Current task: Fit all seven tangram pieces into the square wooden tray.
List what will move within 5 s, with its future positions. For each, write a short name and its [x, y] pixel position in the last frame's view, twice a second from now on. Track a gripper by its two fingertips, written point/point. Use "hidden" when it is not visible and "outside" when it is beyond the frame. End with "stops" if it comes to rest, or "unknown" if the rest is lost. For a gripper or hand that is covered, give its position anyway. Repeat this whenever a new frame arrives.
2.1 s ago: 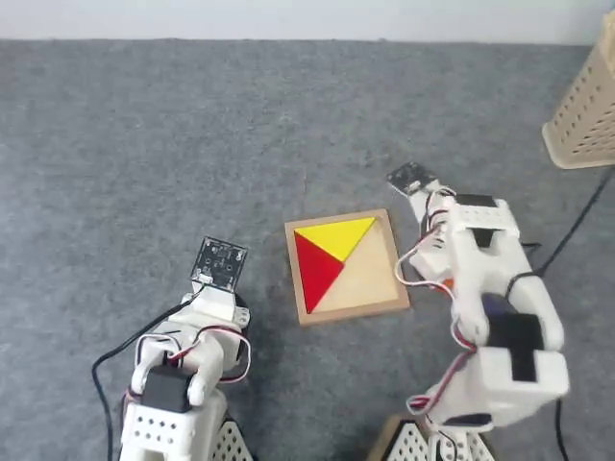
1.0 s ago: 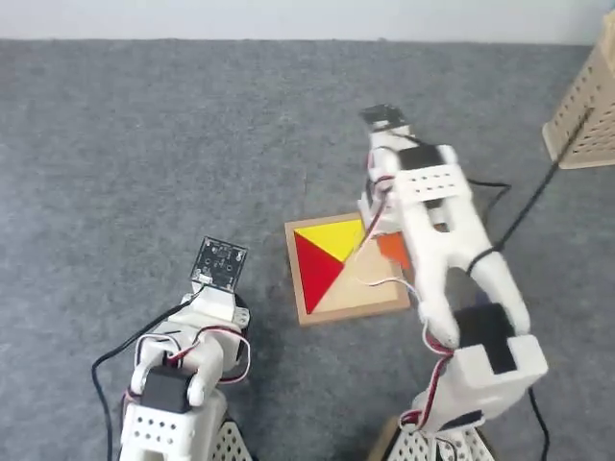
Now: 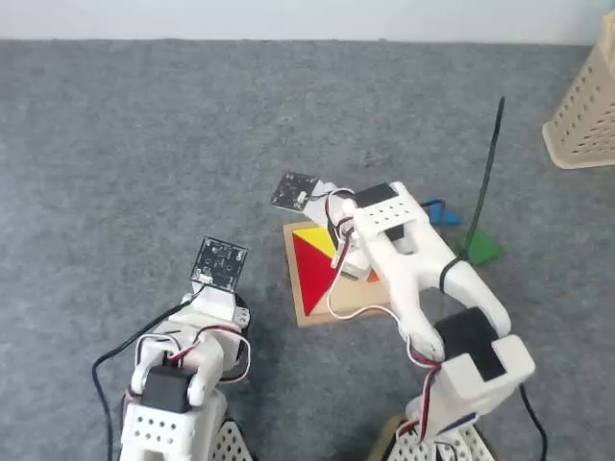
orange parallelogram: [364, 271] hidden hidden hidden hidden hidden hidden [341, 300] stops
right gripper: [352, 276]/[368, 255] [349, 289]/[360, 267] [346, 301]/[351, 278] [344, 310]/[345, 285] [343, 311]/[343, 285] [343, 311]/[343, 283] [344, 310]/[346, 282] [363, 297]/[378, 273] [347, 309]/[359, 285] [349, 301]/[362, 277] [375, 284]/[392, 262]

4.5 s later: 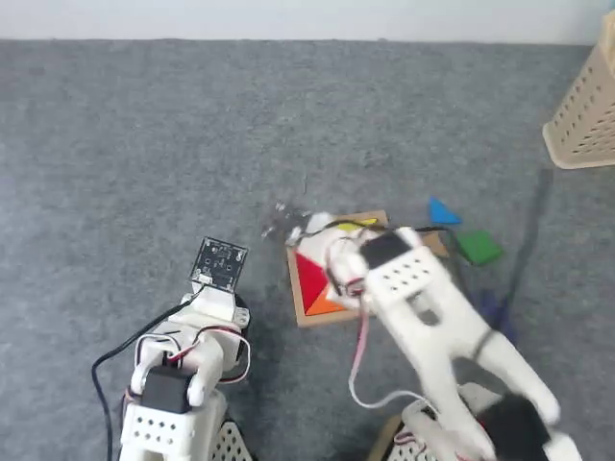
small brown triangle: [431, 246] hidden hidden hidden hidden [412, 239] [408, 248] [406, 248] hidden hidden [422, 261]
right gripper: [349, 301]/[362, 277] [375, 284]/[392, 262] [402, 267]/[421, 247] [429, 250]/[451, 231] [429, 250]/[450, 232] [429, 250]/[450, 232] [418, 244]/[440, 227] [404, 255]/[426, 236] [406, 255]/[428, 237] [406, 263]/[428, 245] [415, 270]/[432, 253]

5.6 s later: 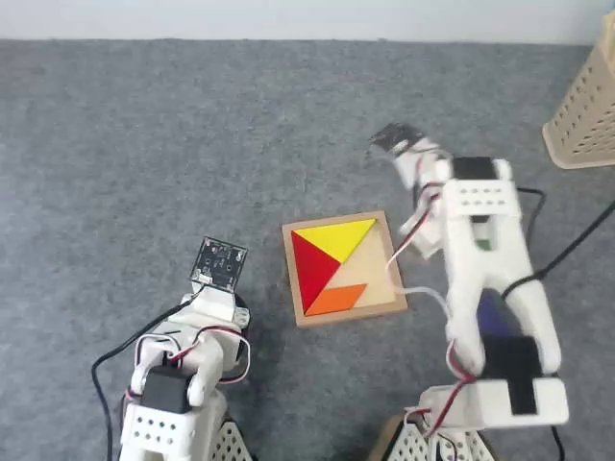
right gripper: [429, 252]/[445, 237] [400, 263]/[413, 247] [372, 274]/[381, 256] [343, 285]/[349, 265] [344, 290]/[343, 270] [342, 282]/[342, 262] [344, 283]/[346, 260] [349, 282]/[357, 260] [350, 280]/[364, 260] [370, 274]/[386, 255] [440, 261]/[462, 245]

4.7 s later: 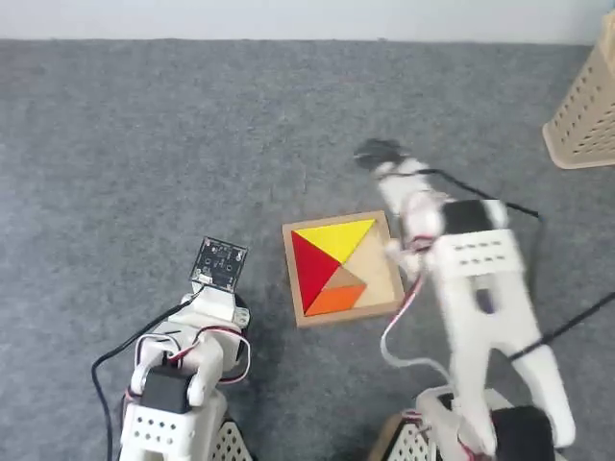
green square: hidden hidden hidden hidden [497, 279] [499, 279] [501, 279] hidden [502, 259] [497, 259] [497, 257]
right gripper: [416, 268]/[436, 253] [456, 256]/[479, 239] [456, 256]/[486, 236] [463, 261]/[497, 241] [490, 266]/[524, 247] [490, 277]/[525, 259] [482, 290]/[519, 273] [495, 287]/[529, 270] [499, 266]/[529, 248] [487, 274]/[515, 250] [487, 267]/[517, 247]

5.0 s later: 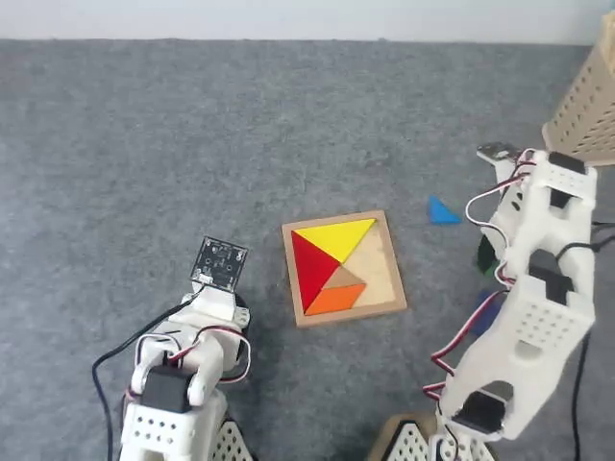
green square: [497, 257] [485, 238] hidden hidden [364, 261] stops
right gripper: [487, 267]/[517, 247] [449, 244]/[479, 224] [363, 263]/[390, 239] [358, 269]/[383, 245] [354, 273]/[378, 248] [353, 273]/[377, 247] [353, 273]/[381, 245] [421, 249]/[453, 228] [440, 283]/[473, 262] [460, 318]/[494, 296] [476, 343]/[509, 322]

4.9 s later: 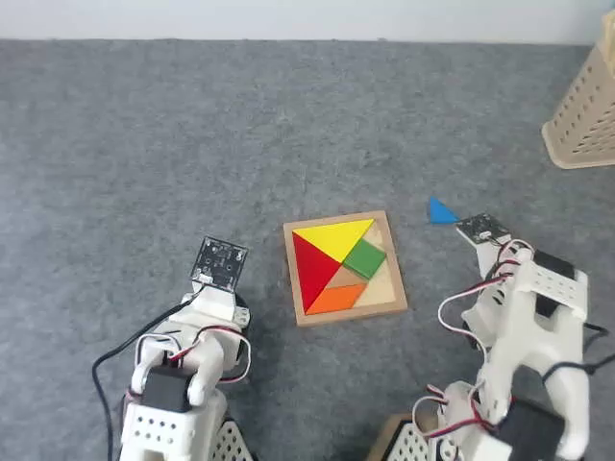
dark blue triangle: hidden hidden [490, 296] [451, 273] [456, 273] [462, 274] [467, 276] [474, 285] [481, 282] hidden hidden
right gripper: [476, 346]/[510, 324] [476, 334]/[506, 317] [476, 302]/[502, 288] [433, 263]/[459, 254] [440, 265]/[467, 259] [446, 267]/[474, 265] [453, 270]/[481, 271] [459, 273]/[488, 278] [446, 242]/[474, 238] [427, 223]/[455, 210] [421, 218]/[449, 201]

